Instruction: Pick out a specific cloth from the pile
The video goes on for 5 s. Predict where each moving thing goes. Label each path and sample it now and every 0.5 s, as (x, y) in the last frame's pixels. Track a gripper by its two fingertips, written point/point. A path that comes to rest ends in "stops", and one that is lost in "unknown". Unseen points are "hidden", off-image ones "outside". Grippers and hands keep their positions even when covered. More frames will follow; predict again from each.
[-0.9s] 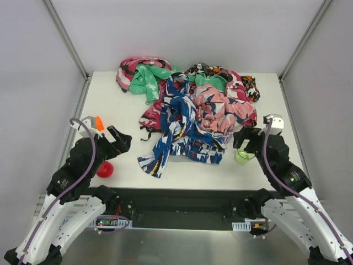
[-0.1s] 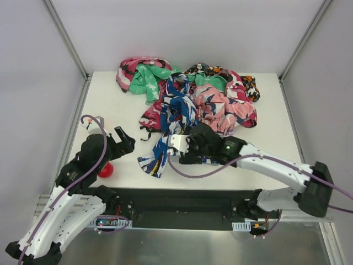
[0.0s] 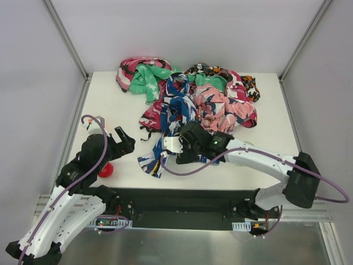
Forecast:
blue and white patterned cloth: (181, 130) (179, 127) (178, 118) (205, 75) (208, 76) (208, 79) (210, 81) (210, 83) stops
plain purple cloth: (196, 123) (196, 123) (196, 123) (196, 123) (196, 123) (201, 124) (185, 100) (138, 54) (148, 73) (174, 105) (187, 125)
salmon pink patterned cloth: (220, 109) (220, 109) (222, 104) (223, 102) (223, 103) (225, 106) (224, 110) (223, 110) (223, 114) stops
left gripper: (117, 128)/(134, 141) (117, 128)/(134, 141) (119, 126)/(133, 140) (136, 119)/(147, 133) (171, 107)/(180, 123) (194, 111)/(198, 120) (179, 101)/(182, 105) (133, 66)/(136, 70) (143, 81)/(145, 85) (163, 110)/(165, 114) (181, 124)/(182, 128)
right gripper: (178, 162)/(182, 145) (170, 151)/(173, 145) (167, 121)/(170, 117) (218, 69)/(221, 68) (226, 73)/(229, 72) (230, 79)/(233, 78) (234, 84)/(237, 83) (235, 86)/(238, 85) (231, 89)/(241, 90) (228, 88)/(242, 88) (234, 113)/(247, 116)

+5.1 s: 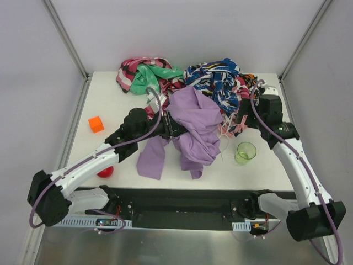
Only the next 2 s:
plain purple cloth: (190, 129) (215, 130) (189, 151) (186, 154) (186, 154)
left gripper: (185, 127)/(186, 131) (212, 125)/(212, 129) (186, 148)/(187, 152) (167, 134)/(175, 152) (140, 120)/(156, 134)
right gripper: (236, 122)/(249, 126) (244, 137)/(256, 143) (249, 140)/(260, 147) (247, 141)/(258, 148) (250, 144)/(261, 151)

